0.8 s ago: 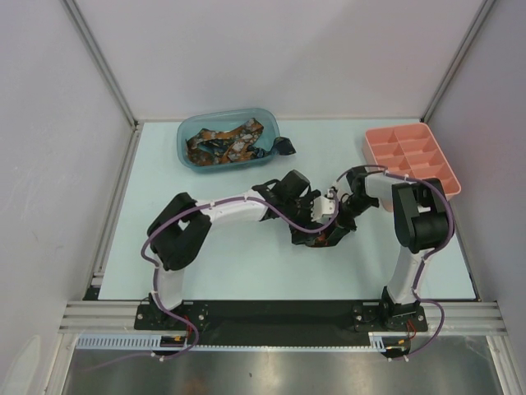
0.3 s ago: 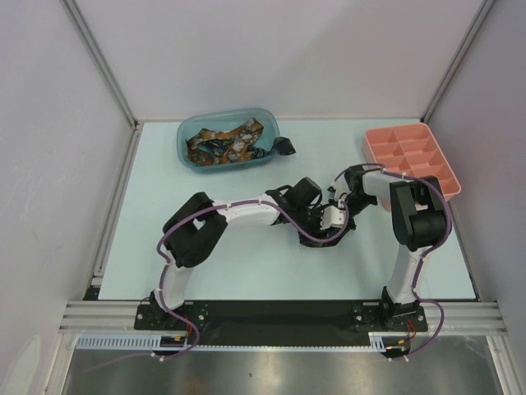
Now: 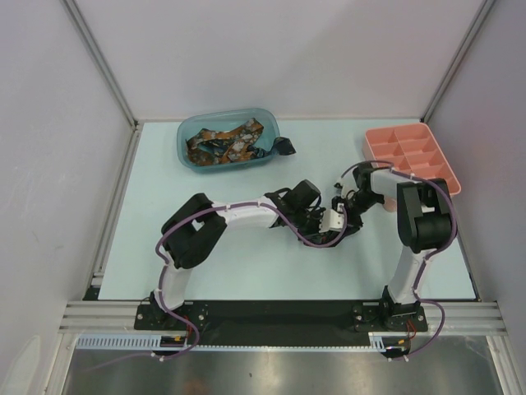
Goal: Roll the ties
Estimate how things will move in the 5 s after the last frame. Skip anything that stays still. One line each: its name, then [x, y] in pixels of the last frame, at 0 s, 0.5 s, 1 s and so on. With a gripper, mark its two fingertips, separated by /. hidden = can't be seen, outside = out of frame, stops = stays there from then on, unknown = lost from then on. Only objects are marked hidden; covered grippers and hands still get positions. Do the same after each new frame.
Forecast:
dark patterned rolled tie: [322, 236] [321, 236] [320, 236] [316, 235] [313, 235] [310, 234] [317, 222] [377, 164] [409, 168] [415, 177] [411, 185]
robot's left gripper: [320, 236]/[320, 241] [320, 235]/[320, 241] [318, 235]/[317, 241] [315, 234]/[315, 240] [313, 233]/[313, 239] [313, 233]/[313, 239] [305, 218]/[306, 241] [289, 197]/[293, 223] [279, 211]/[285, 236] [279, 206]/[286, 231] [280, 204]/[287, 228]
robot's right gripper: [328, 236]/[335, 238] [330, 228]/[347, 237] [321, 229]/[333, 237] [317, 227]/[329, 234] [311, 228]/[322, 234] [313, 230]/[314, 231] [319, 220]/[319, 220] [381, 162]/[382, 162] [420, 165]/[421, 165] [420, 170]/[420, 170] [420, 183]/[420, 182]

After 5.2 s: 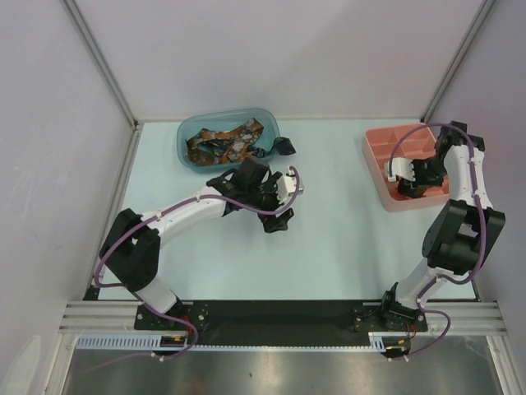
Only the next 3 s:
dark patterned rolled tie: [410, 188] [405, 196] [406, 197] [400, 185] stops
pink compartment tray: [411, 165] [411, 170] [411, 170] [403, 162] stops
robot's left gripper: [280, 203]/[287, 227] [277, 205]/[285, 229] [276, 204]/[284, 228] [275, 203]/[284, 227] [275, 202]/[284, 226] [272, 199]/[282, 223] [226, 171]/[245, 180]
robot's right gripper: [420, 185]/[420, 184] [415, 196]/[415, 195] [410, 202]/[409, 198] [402, 190]/[401, 187] [404, 190]/[401, 178] [409, 174]/[405, 153] [364, 170]/[384, 154]

